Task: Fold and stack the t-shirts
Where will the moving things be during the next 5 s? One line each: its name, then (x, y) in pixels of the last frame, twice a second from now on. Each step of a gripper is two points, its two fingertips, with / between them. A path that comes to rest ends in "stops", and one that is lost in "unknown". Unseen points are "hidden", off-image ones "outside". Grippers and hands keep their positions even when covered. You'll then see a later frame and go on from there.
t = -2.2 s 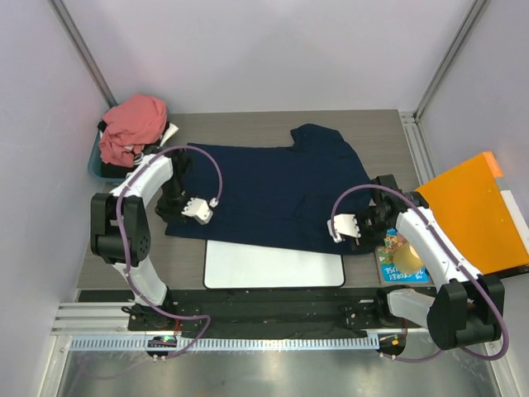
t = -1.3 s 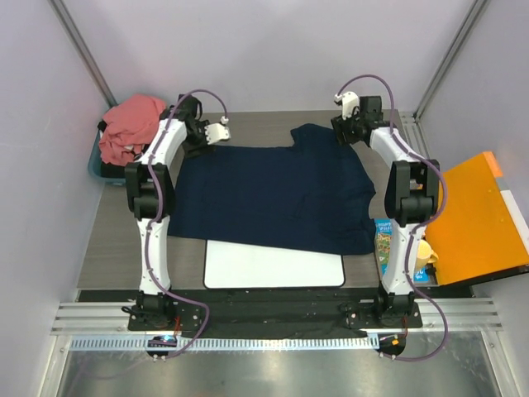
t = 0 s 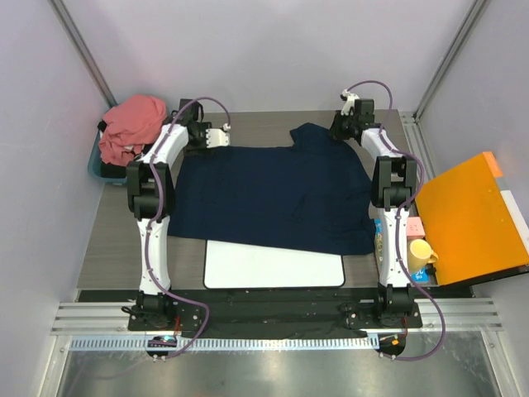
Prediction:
robot's left gripper: (193, 138)/(194, 153) (194, 137)/(195, 152) (197, 134)/(197, 149) (197, 142)/(195, 154) (196, 145)/(192, 159) (193, 158)/(192, 159) (192, 159)/(192, 159) (188, 147)/(192, 161) (188, 144)/(194, 156) (195, 153)/(197, 163) (195, 162)/(195, 162)
robot's right gripper: (327, 135)/(328, 135) (329, 132)/(329, 132) (325, 126)/(325, 125) (324, 129)/(324, 129) (321, 124)/(321, 124) (321, 121)/(321, 120) (318, 123)/(318, 123) (317, 124)/(317, 124) (316, 124)/(316, 124) (313, 125)/(313, 124) (311, 120)/(311, 120)

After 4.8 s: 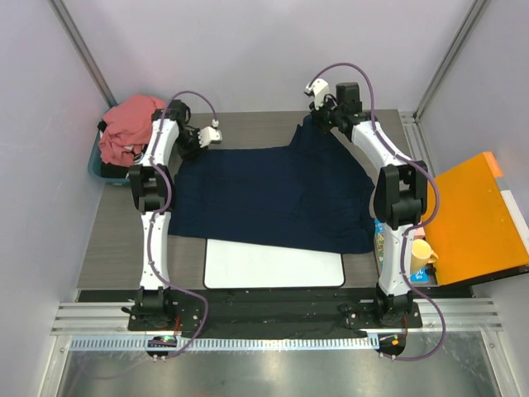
robot's left gripper: (195, 159)/(196, 162) (195, 162)/(195, 162) (194, 164)/(194, 164) (188, 139)/(194, 153) (182, 137)/(187, 151) (179, 131)/(186, 145) (185, 127)/(193, 141) (186, 142)/(190, 156) (183, 151)/(185, 165) (186, 152)/(185, 166) (188, 159)/(187, 164)

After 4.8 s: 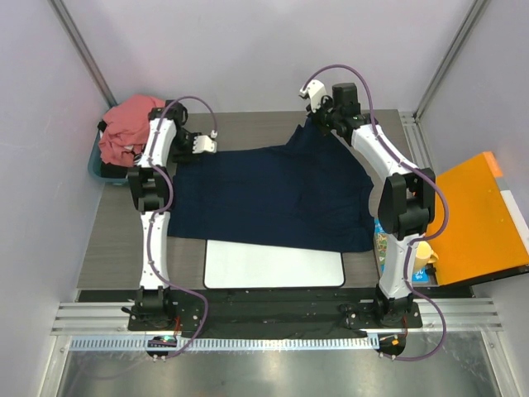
navy blue t-shirt: (277, 193) (277, 193) (277, 193) (277, 192) (275, 193) (272, 202) (269, 209) stops
robot's left gripper: (187, 154)/(186, 166) (188, 160)/(186, 164) (190, 163)/(190, 163) (197, 160)/(197, 160) (186, 151)/(186, 151) (179, 155)/(179, 155) (177, 170)/(177, 170) (177, 176)/(177, 176) (174, 188)/(174, 191) (174, 180)/(174, 184) (194, 179)/(195, 183)
robot's right gripper: (312, 123)/(312, 123) (311, 123)/(312, 123) (311, 122)/(311, 121) (313, 124)/(313, 124) (322, 135)/(322, 135) (327, 168)/(328, 168) (333, 186)/(333, 186) (329, 204)/(329, 203) (328, 222)/(327, 216) (330, 221)/(329, 211) (308, 195)/(310, 187)

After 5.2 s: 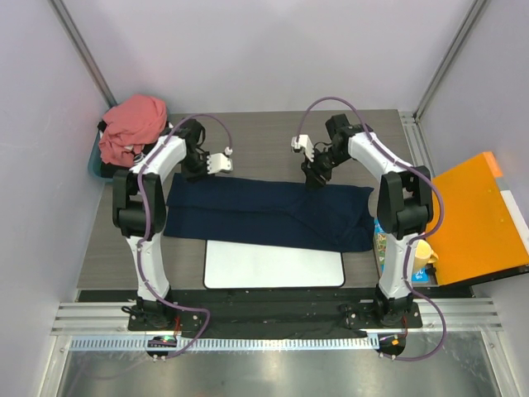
robot's right gripper: (305, 190)/(306, 181) (306, 201)/(306, 193) (307, 199)/(307, 199) (303, 204)/(303, 204) (290, 214)/(288, 211) (305, 204)/(305, 197) (315, 206)/(315, 201) (316, 210)/(316, 204) (336, 184)/(337, 174) (345, 186)/(345, 177) (346, 187)/(346, 177)

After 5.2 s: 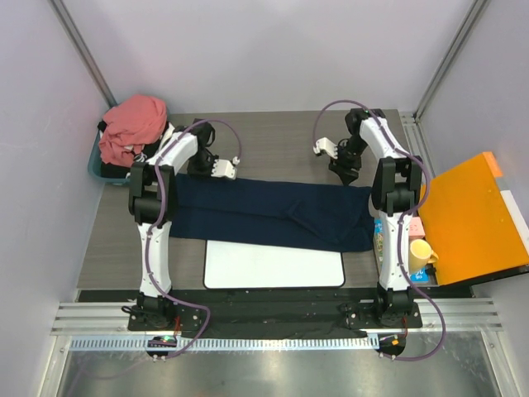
navy blue t-shirt: (269, 213) (269, 213) (269, 213) (269, 210) (269, 178) (269, 170) stops
robot's left gripper: (199, 176)/(198, 180) (200, 178)/(198, 182) (200, 179)/(199, 182) (199, 179)/(198, 182) (196, 155)/(196, 158) (193, 143)/(194, 148) (194, 146)/(194, 150) (194, 147)/(195, 152) (194, 148)/(195, 153) (195, 153)/(196, 157) (195, 153)/(196, 157)
robot's right gripper: (344, 185)/(344, 174) (344, 194)/(343, 183) (345, 196)/(344, 186) (345, 193)/(346, 186) (334, 150)/(337, 142) (324, 136)/(333, 122) (300, 144)/(304, 139) (294, 158)/(298, 153) (289, 174)/(291, 169) (295, 189)/(296, 183) (311, 163)/(314, 151)

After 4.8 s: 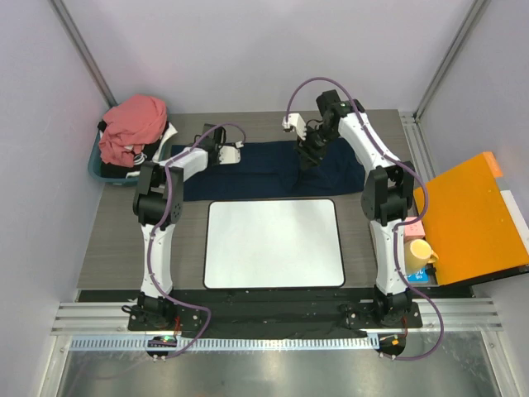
robot's right gripper: (302, 169)/(304, 158) (316, 172)/(319, 161) (313, 188)/(314, 179) (311, 193)/(311, 184) (297, 184)/(297, 173) (278, 191)/(278, 179) (276, 195)/(275, 182) (281, 190)/(281, 189) (276, 186)/(276, 185) (285, 193)/(285, 183) (323, 165)/(328, 157)

